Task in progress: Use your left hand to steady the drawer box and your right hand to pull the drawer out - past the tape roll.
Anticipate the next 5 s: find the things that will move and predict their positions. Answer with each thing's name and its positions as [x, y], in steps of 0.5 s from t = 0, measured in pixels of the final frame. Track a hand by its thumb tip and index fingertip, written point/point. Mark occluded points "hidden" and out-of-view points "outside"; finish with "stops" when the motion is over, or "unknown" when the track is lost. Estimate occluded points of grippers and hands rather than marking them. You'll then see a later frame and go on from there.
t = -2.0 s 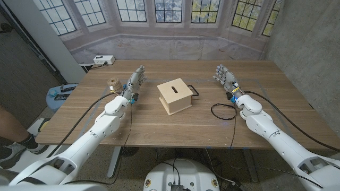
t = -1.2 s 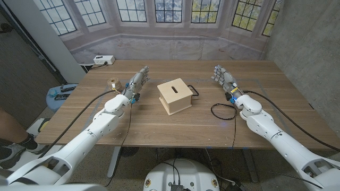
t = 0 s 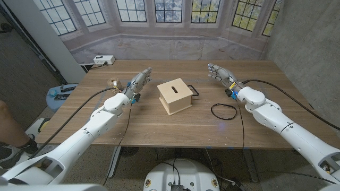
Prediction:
left robot hand: [151, 79]/[150, 67] [152, 79]/[152, 68] [152, 80]/[154, 69] [156, 80]/[158, 69] [160, 79]/[162, 70] [163, 78]/[166, 70] [167, 78]/[171, 70] [170, 79]/[171, 72] [172, 80]/[170, 73] [174, 80]/[171, 74] [175, 81]/[173, 74]
right robot hand: [208, 75]/[209, 64] [206, 73]/[205, 63] [203, 71]/[199, 62] [196, 67]/[195, 62] [194, 68]/[193, 63] [193, 72]/[192, 66] [192, 75]/[191, 68] [193, 78]/[192, 70] [195, 81]/[193, 72] [196, 84]/[193, 75] [198, 87]/[193, 78]

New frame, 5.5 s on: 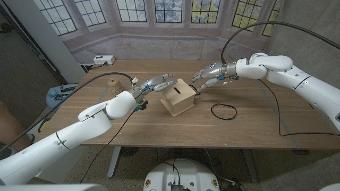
left robot hand: [177, 81]/[174, 75] [178, 81]/[174, 75] [178, 81]/[174, 74] [179, 81]/[175, 74] [181, 81]/[176, 75] [181, 81]/[178, 74] [182, 81]/[178, 74] [183, 81]/[180, 75] [184, 82]/[181, 77] [184, 85]/[182, 79] [183, 88]/[181, 81]
right robot hand: [199, 90]/[193, 81] [197, 93]/[191, 84] [197, 95]/[190, 86] [198, 97]/[191, 87] [200, 98]/[191, 88] [200, 97]/[192, 89] [201, 97]/[193, 89] [202, 96]/[194, 89] stops

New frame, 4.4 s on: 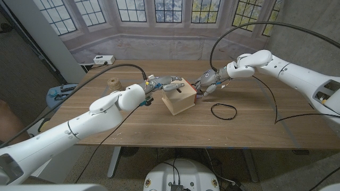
left robot hand: [184, 84]/[182, 79] [184, 87]/[181, 81] [183, 90]/[181, 84] [182, 93]/[181, 88] [181, 95]/[181, 91] stops

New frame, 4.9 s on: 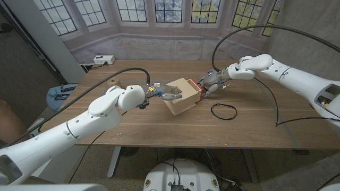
red-fronted wooden drawer with black handle: [189, 93] [191, 92] [192, 92] [194, 91] [195, 91] [197, 90] [199, 90] [200, 89] stops
right robot hand: [205, 97]/[201, 88] [206, 96]/[202, 87] [207, 96]/[204, 87] [209, 95]/[205, 86] [210, 94]/[207, 86] [212, 94]/[208, 85] [213, 93]/[210, 84] [215, 92]/[211, 84] [216, 91]/[212, 83] [216, 90]/[212, 82] [217, 88]/[212, 80]

